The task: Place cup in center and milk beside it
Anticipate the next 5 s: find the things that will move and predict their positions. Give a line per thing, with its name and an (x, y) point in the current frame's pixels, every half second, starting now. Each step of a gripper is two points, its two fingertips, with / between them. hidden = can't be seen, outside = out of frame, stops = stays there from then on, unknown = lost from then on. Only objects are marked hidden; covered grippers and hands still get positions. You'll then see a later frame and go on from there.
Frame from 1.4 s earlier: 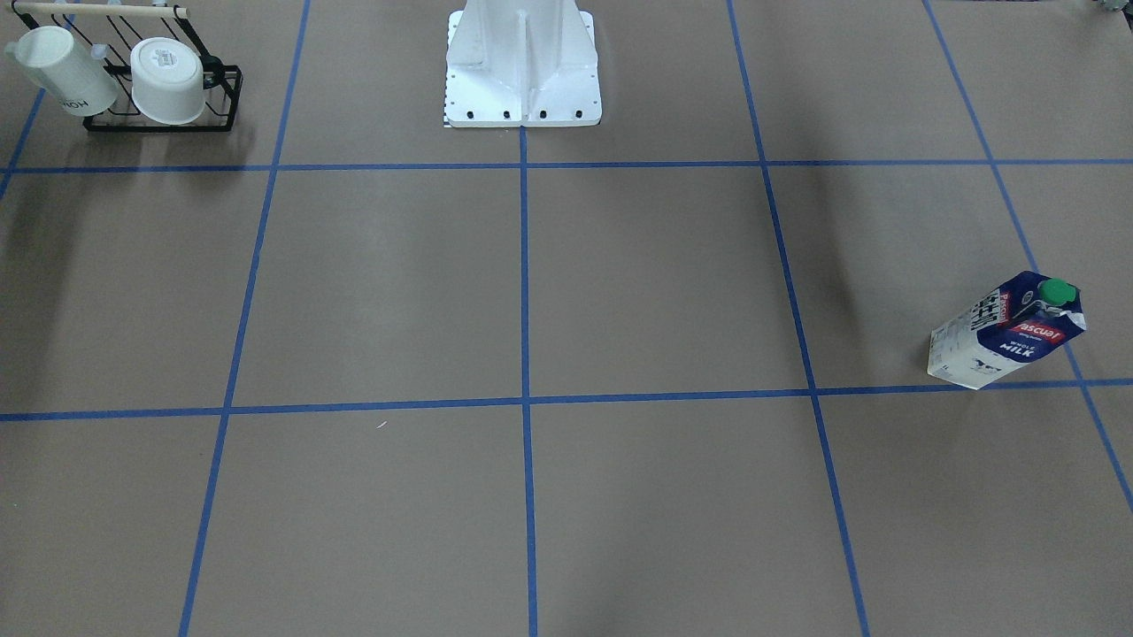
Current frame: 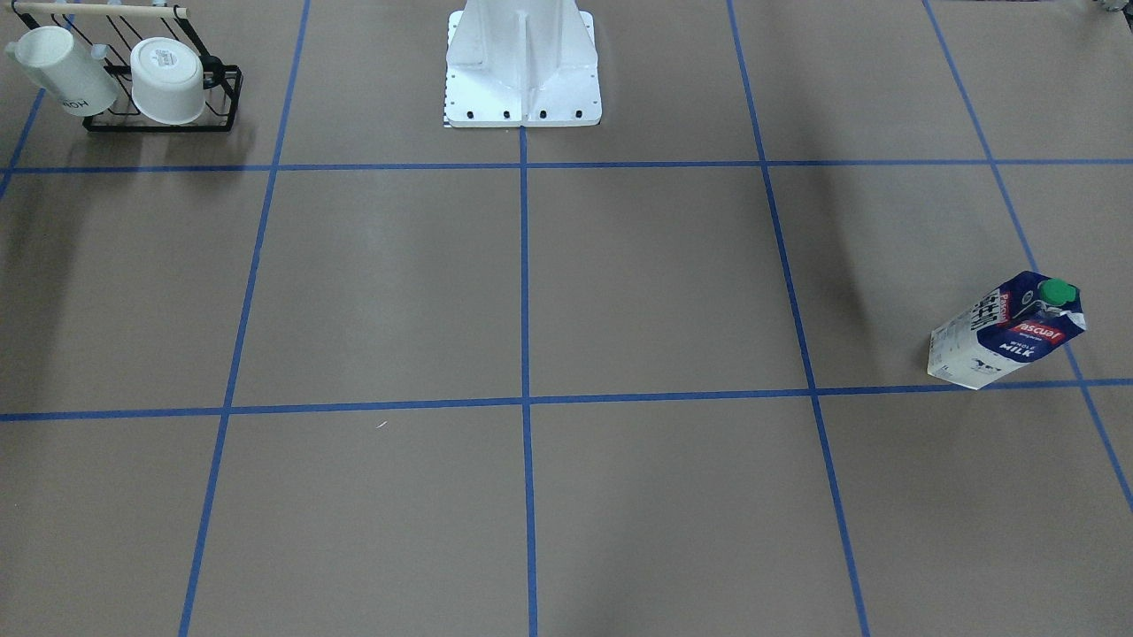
robot's right gripper: outside outside outside outside outside outside outside outside outside outside (292, 367)/(289, 367)

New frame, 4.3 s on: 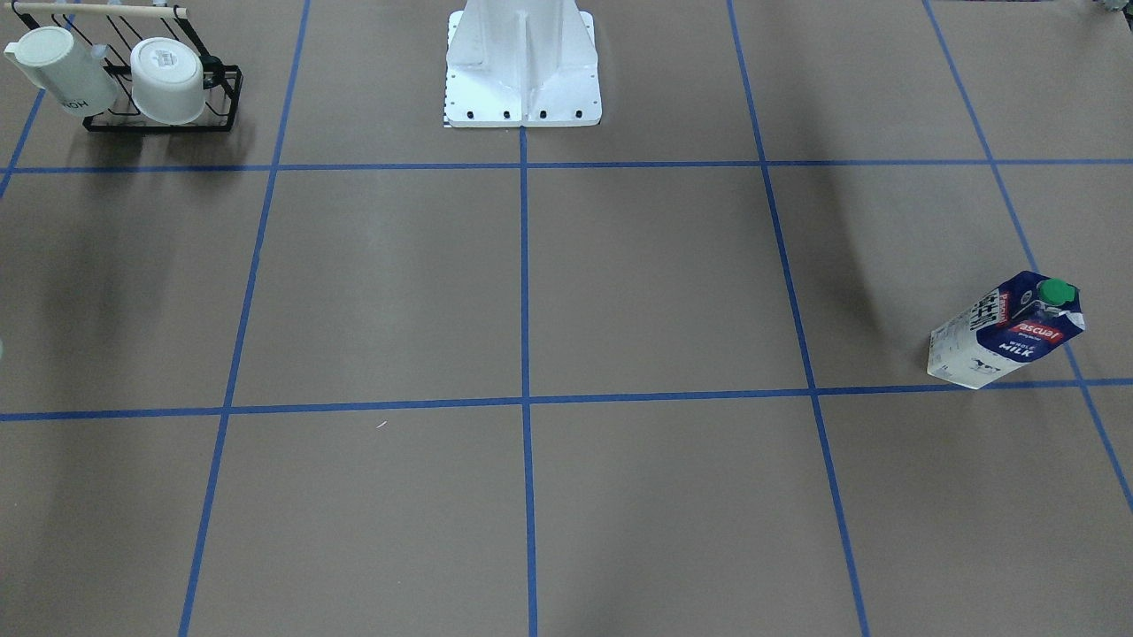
white cup: hidden (345, 368) (373, 370) (423, 374) (473, 377) (489, 379) stops
robot's left gripper: outside outside outside outside outside outside outside/(1093, 217) (1092, 280)/(1016, 250) (1093, 296)/(1017, 266) (1096, 304)/(1022, 276) (1093, 310)/(1019, 282)
robot's right gripper: outside (192, 369)/(188, 369) (394, 371)/(390, 372) (449, 365)/(446, 365) (472, 372)/(463, 372) (502, 364)/(438, 371) (418, 349)/(343, 356) (298, 364)/(222, 373) (284, 364)/(209, 375) (296, 361)/(220, 373) (302, 358)/(226, 371)

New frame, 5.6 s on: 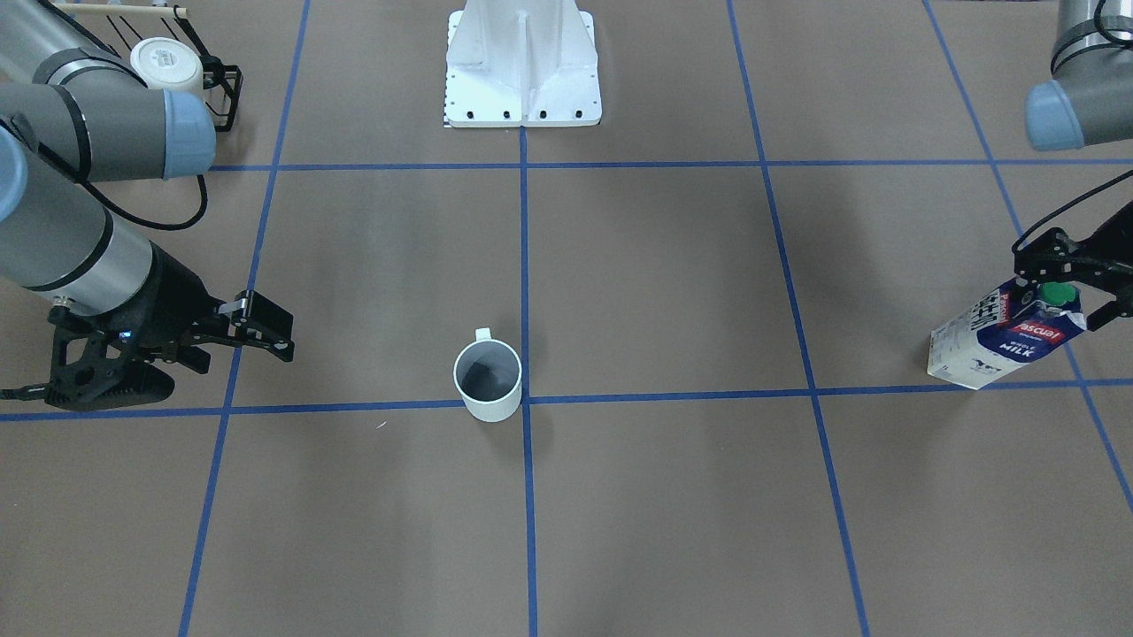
blue and white milk carton: (1004, 331) (1004, 331) (992, 330) (948, 325) (904, 320) (759, 341) (612, 362) (585, 365) (564, 367) (551, 368) (551, 368)
robot's left gripper: (1088, 326)/(1015, 298) (1069, 326)/(1001, 299) (1049, 323)/(1009, 307) (1044, 298)/(1004, 284) (956, 299)/(913, 289) (728, 316)/(688, 311) (631, 345)/(593, 343) (593, 347)/(555, 344) (587, 352)/(539, 348) (625, 352)/(548, 345) (774, 329)/(698, 322)
robot's right gripper: (297, 356)/(222, 368) (295, 355)/(220, 367) (293, 354)/(218, 366) (291, 352)/(215, 365) (285, 350)/(210, 362) (279, 346)/(205, 359) (278, 344)/(203, 357) (281, 344)/(206, 356) (283, 344)/(209, 356) (275, 349)/(199, 361) (216, 354)/(139, 365)

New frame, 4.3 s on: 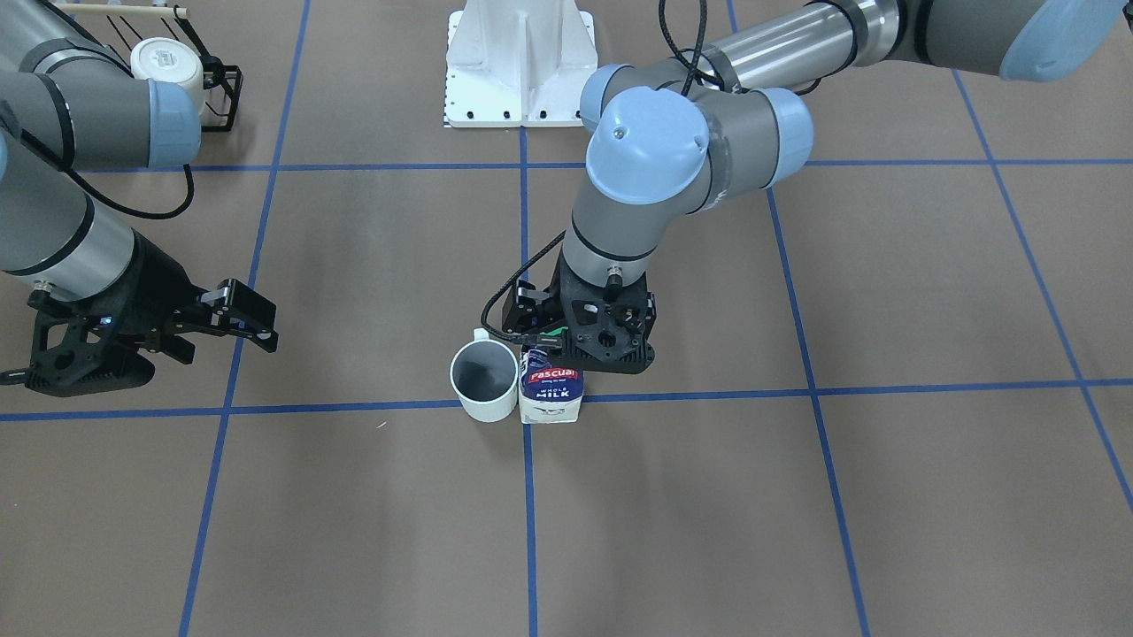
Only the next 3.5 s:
robot's left gripper: (605, 351)/(531, 343) (705, 342)/(627, 333) (953, 320)/(881, 317) outside/(1094, 279) outside outside stops
robot's right gripper: (281, 347)/(207, 359) (241, 351)/(164, 362) (121, 369)/(43, 373) outside outside outside outside outside

